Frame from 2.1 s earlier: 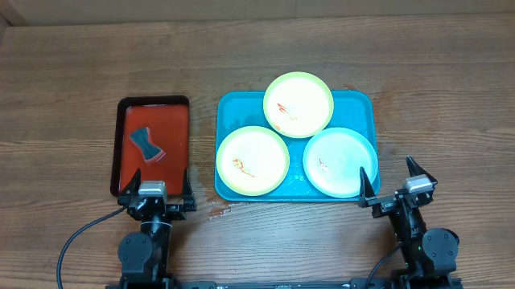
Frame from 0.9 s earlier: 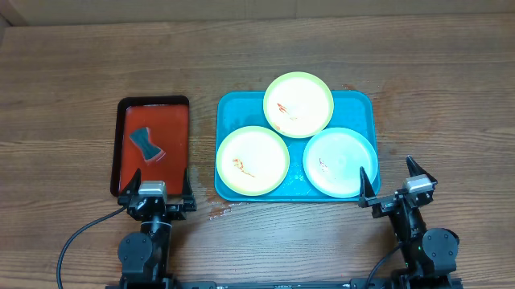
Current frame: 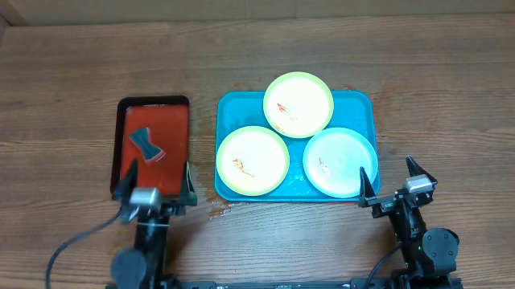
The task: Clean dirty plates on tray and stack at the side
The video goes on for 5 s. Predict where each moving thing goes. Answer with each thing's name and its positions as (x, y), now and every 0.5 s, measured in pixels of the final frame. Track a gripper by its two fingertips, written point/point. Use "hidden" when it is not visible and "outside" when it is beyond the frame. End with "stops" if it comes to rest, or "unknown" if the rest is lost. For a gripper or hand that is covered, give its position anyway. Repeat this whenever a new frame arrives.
robot's left gripper: (137, 157)/(184, 160) (119, 140)/(177, 148) (143, 99)/(188, 102) (120, 134)/(157, 116) (130, 146)/(161, 125) (134, 150)/(156, 133) (140, 146)/(152, 136) (149, 155)/(155, 150) (126, 149)/(154, 126) (136, 130)/(137, 129) (123, 141)/(150, 119)

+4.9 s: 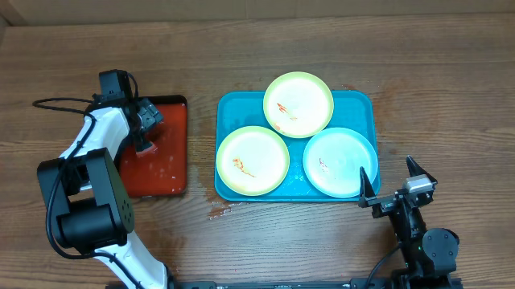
robot's left gripper: (122, 141)/(150, 119) (137, 132)/(138, 132) (140, 157)/(166, 137) (134, 151)/(162, 130) (137, 132)/(144, 127) (127, 143)/(155, 123) (131, 141)/(152, 126) (140, 136)/(144, 133) (140, 152)/(153, 143) (138, 151)/(165, 132) (149, 144)/(150, 143)

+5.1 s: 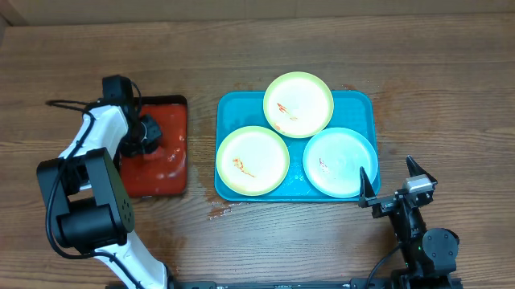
green and red sponge: (147, 141) (139, 131) (148, 132) (227, 140) (251, 156) (250, 163) stops
robot's left gripper: (147, 145)/(148, 145) (132, 125)/(132, 125) (150, 143)/(150, 143) (234, 135)/(234, 135) (255, 155)/(255, 155) (244, 164)/(261, 163) (224, 137)/(249, 135) (151, 121)/(189, 107) (154, 120)/(192, 106) (159, 120)/(196, 105) (161, 119)/(198, 104)
robot's right gripper: (360, 168)/(404, 158) (360, 168)/(404, 158) (360, 168)/(404, 158) (361, 168)/(404, 158) (360, 168)/(404, 158) (360, 168)/(404, 158) (360, 168)/(404, 158) (365, 166)/(410, 158) (379, 185)/(437, 163) (373, 154)/(425, 132) (308, 122)/(320, 113)

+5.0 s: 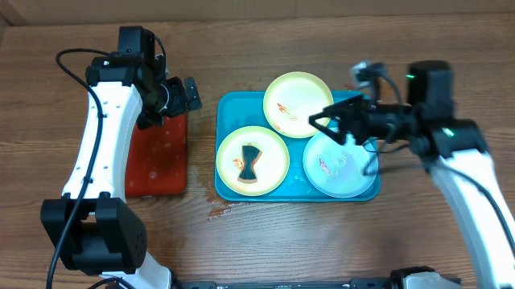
green and red sponge: (250, 164) (250, 164) (250, 164) (250, 164) (250, 164) (249, 164) (249, 163) (250, 160) (251, 157) (234, 160) (248, 156)
robot's left gripper: (161, 119)/(198, 104) (169, 118)/(205, 103) (198, 120)/(236, 111) (222, 146)/(258, 142) (234, 149)/(250, 149) (240, 164)/(258, 164) (245, 163)/(246, 163) (227, 153)/(228, 153) (250, 154)/(251, 154) (231, 160)/(232, 161) (248, 148)/(249, 148)
robot's right gripper: (308, 122)/(320, 113) (282, 150)/(297, 146) (281, 153)/(294, 151) (281, 159)/(291, 160) (285, 157)/(286, 157) stops

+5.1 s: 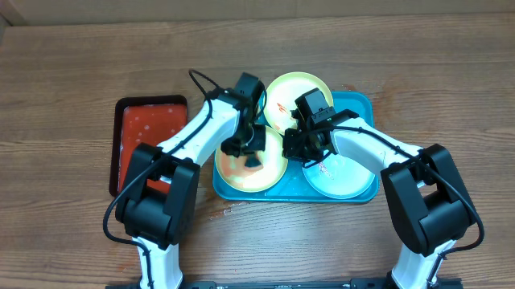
green and red sponge: (252, 155) (238, 155) (218, 121) (190, 95) (157, 97) (152, 98) (147, 99) stops
yellow plate: (251, 158) (251, 155) (259, 144) (274, 137) (287, 134) (284, 123) (281, 112) (279, 108) (348, 96) (402, 102) (412, 120)
robot's left gripper: (252, 154)/(252, 154) (226, 165)/(227, 165) (222, 110)/(222, 110) (168, 84)/(168, 84) (154, 91)/(155, 91) (151, 91)/(151, 91) (141, 94)/(142, 94) stops
robot's right gripper: (284, 155)/(286, 155) (285, 156)/(285, 156) (294, 151)/(294, 151) (303, 132)/(303, 132) (326, 117)/(326, 117) (316, 103)/(316, 103) (294, 99)/(294, 99) (281, 109)/(281, 109) (397, 95)/(397, 95) (448, 125)/(448, 125) (437, 129)/(455, 143)

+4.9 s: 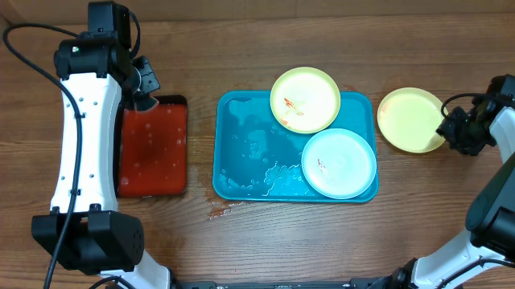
green and red sponge: (144, 98) (144, 96) (144, 95) (144, 93) (147, 92) (193, 95) (236, 110) (269, 125) (255, 127) (248, 113) (247, 118)
yellow plate: (305, 100) (305, 100) (305, 100) (305, 100) (295, 105) (275, 123) (269, 129) (263, 129) stops
robot's left gripper: (139, 93)/(139, 93) (139, 91)/(139, 91) (139, 89)/(139, 89) (138, 86)/(139, 86) (142, 85)/(142, 85) (189, 86)/(189, 86) (249, 103)/(249, 103) (278, 122)/(278, 122) (249, 124)/(249, 124) (240, 104)/(241, 104) (232, 108)/(232, 108)
robot's right gripper: (437, 133)/(450, 143) (386, 64)/(416, 72) (321, 89)/(350, 79) (318, 93)/(335, 84) (325, 95)/(325, 95) (303, 116)/(303, 116) (303, 131)/(303, 131) (295, 134)/(295, 134) (295, 134)/(295, 134) (295, 134)/(295, 134) (299, 134)/(299, 134)

